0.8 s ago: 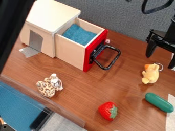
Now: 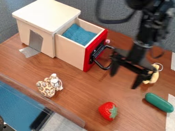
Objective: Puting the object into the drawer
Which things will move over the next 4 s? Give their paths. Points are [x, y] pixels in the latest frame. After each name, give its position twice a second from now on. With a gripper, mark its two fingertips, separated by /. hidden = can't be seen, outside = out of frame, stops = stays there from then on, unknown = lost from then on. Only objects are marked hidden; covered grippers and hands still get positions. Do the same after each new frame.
leopard plush toy: [49, 86] [49, 86] [49, 86] [49, 86] [47, 86] [55, 73] [73, 45] [78, 30] [75, 31]
black robot gripper: [112, 76]/[133, 88] [76, 74]/[96, 86] [52, 72]/[70, 84] [45, 75]/[62, 87] [40, 83]/[56, 95] [50, 70]/[63, 79] [67, 42]/[81, 50] [72, 27]/[86, 34] [68, 25]/[84, 31]

